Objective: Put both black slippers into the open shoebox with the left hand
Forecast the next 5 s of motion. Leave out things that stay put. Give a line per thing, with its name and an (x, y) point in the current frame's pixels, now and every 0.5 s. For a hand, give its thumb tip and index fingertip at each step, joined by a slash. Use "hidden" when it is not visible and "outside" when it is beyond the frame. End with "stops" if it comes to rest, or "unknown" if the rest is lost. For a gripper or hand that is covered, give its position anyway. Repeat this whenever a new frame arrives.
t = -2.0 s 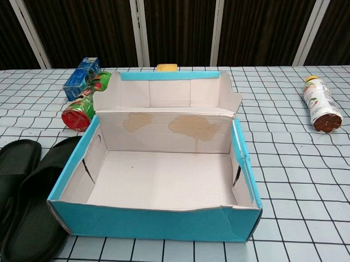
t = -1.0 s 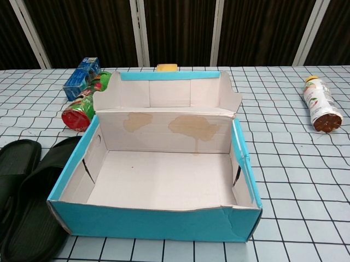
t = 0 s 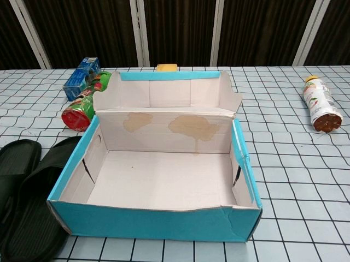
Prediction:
black slipper: (4, 192) (4, 192) (0, 187) hidden (46, 46) (119, 60) (159, 91) (163, 116) (168, 120) (156, 133) (150, 139)
black slipper: (46, 198) (46, 198) (46, 198) (46, 198) (46, 198) (46, 198) (46, 198) (46, 198) (46, 198) (42, 198) (38, 199)
turquoise shoebox: (160, 163) (160, 163) (160, 163) (160, 163) (160, 163) (160, 163) (160, 163) (161, 162) (163, 162) (156, 161) (149, 160)
five-fingered robot hand: outside outside outside outside outside (104, 41)/(142, 11) (132, 73)/(167, 48) (139, 104)/(173, 88) (143, 112)/(174, 106) (137, 123)/(167, 121) (137, 130)/(165, 133)

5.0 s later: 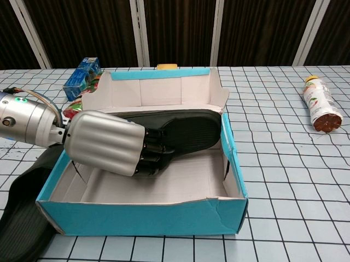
black slipper: (150, 139) (156, 139) (159, 139) stops
black slipper: (38, 199) (38, 199) (38, 199) (38, 199) (38, 199) (38, 199) (38, 199) (38, 199) (38, 199) (37, 198) (26, 163)
turquoise shoebox: (149, 160) (153, 160) (158, 160) stops
five-fingered robot hand: (137, 130)/(165, 133) (136, 128)/(172, 126) (132, 129)/(181, 124) (113, 118)/(170, 106) (74, 82)/(138, 46) outside (2, 156)/(33, 103) (28, 173)/(61, 121) (37, 183)/(72, 134) (37, 183)/(68, 140) (21, 146)/(53, 107)

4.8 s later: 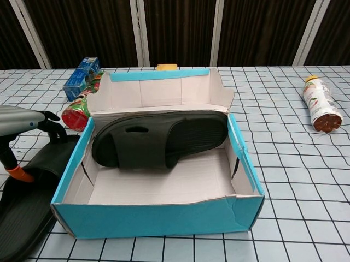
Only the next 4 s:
black slipper: (159, 139) (159, 139) (159, 139) (159, 139) (159, 140) (155, 142) (150, 141) stops
black slipper: (34, 198) (14, 112) (129, 95) (193, 115) (179, 168) (161, 183) (146, 184) (144, 180) (144, 179)
turquoise shoebox: (158, 160) (158, 160) (158, 160) (158, 160) (158, 162) (152, 165) (145, 163) stops
five-fingered robot hand: (36, 181)/(65, 141) (0, 93)/(36, 56) (97, 82)/(166, 42) (158, 105)/(241, 71) (159, 161)/(229, 142) (151, 185)/(214, 170) (143, 186)/(211, 171) (112, 170)/(196, 149) (69, 157)/(160, 136)

